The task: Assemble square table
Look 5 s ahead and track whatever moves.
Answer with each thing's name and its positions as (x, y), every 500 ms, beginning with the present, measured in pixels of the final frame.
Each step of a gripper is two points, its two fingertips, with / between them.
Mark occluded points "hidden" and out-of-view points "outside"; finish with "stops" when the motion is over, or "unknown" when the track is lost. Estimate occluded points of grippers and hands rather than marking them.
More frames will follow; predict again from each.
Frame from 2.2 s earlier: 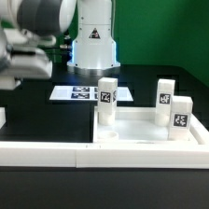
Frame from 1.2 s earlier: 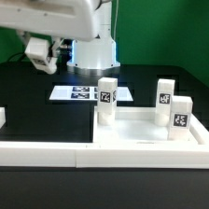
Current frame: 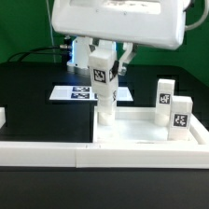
white table leg with tags: (104, 74) (116, 95) (126, 101) (122, 96) (113, 104) (112, 109) (113, 112) (113, 114) stops
gripper: (97, 70)/(114, 73) (112, 89)/(128, 93) (127, 97)/(142, 102) (118, 88)/(134, 93) (110, 95)/(125, 100) (108, 101)/(123, 107) (112, 108)/(127, 113) (104, 105)/(135, 116) (103, 105)/(137, 116) (85, 85)/(120, 91) (77, 80)/(109, 85)

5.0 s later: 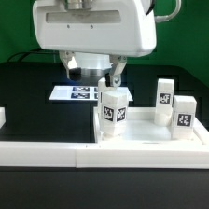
white table leg with tags: (114, 115) (114, 115) (112, 115) (108, 115) (105, 116) (104, 117) stops
white square tabletop: (146, 127) (146, 127) (146, 127) (142, 127) (139, 127) stops
gripper: (77, 80)/(109, 85) (96, 97)/(128, 106) (103, 102)/(120, 107) (104, 103)/(112, 109) (104, 105)/(100, 109) (105, 104)/(114, 113) (96, 104)/(116, 112) (95, 104)/(117, 112) (95, 104)/(117, 112) (90, 110)/(130, 113) (88, 110)/(122, 113)

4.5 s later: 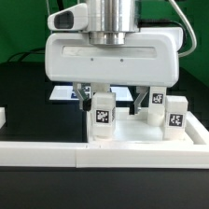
gripper: (90, 110)/(130, 113) (88, 110)/(122, 113) (97, 110)/(113, 113) (102, 111)/(108, 115) (106, 110)/(104, 117) (92, 108)/(113, 113) (84, 111)/(122, 113) (86, 117)/(129, 118) (90, 115)/(130, 117) (97, 115)/(120, 117) (101, 115)/(116, 118)

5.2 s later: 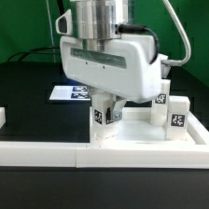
white table leg with tags: (105, 117) (110, 118) (114, 118) (115, 118) (115, 118) (116, 118) (116, 119) (117, 119) (117, 119) (117, 119) (114, 119)
white square tabletop: (140, 127) (145, 128) (149, 128) (148, 128) (148, 128) (149, 128) (150, 128) (150, 128) (150, 128) (150, 128) (148, 128)
gripper: (101, 114)/(113, 118) (112, 114)/(111, 120) (117, 113)/(118, 124) (107, 113)/(132, 123) (94, 115)/(135, 119) (104, 116)/(124, 119) (111, 115)/(117, 121) (117, 115)/(114, 122) (110, 111)/(130, 119) (98, 110)/(134, 114) (90, 113)/(130, 113)

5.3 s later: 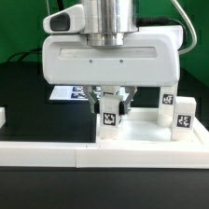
white table leg with tags: (111, 119) (112, 119) (118, 119) (117, 119) (116, 119) (115, 119) (115, 119) (115, 119) (115, 119) (114, 118) (112, 117)
white square tabletop: (147, 128) (147, 127) (151, 127) (151, 125) (150, 126) (148, 128) (148, 128) (148, 128) (148, 128) (148, 128) (148, 126)
gripper: (98, 113)/(122, 114) (102, 113)/(117, 115) (113, 111)/(116, 117) (118, 110)/(112, 116) (118, 109)/(110, 115) (122, 107)/(105, 119) (117, 105)/(113, 119) (113, 105)/(120, 119) (99, 110)/(130, 120) (99, 111)/(125, 119) (103, 111)/(117, 117)

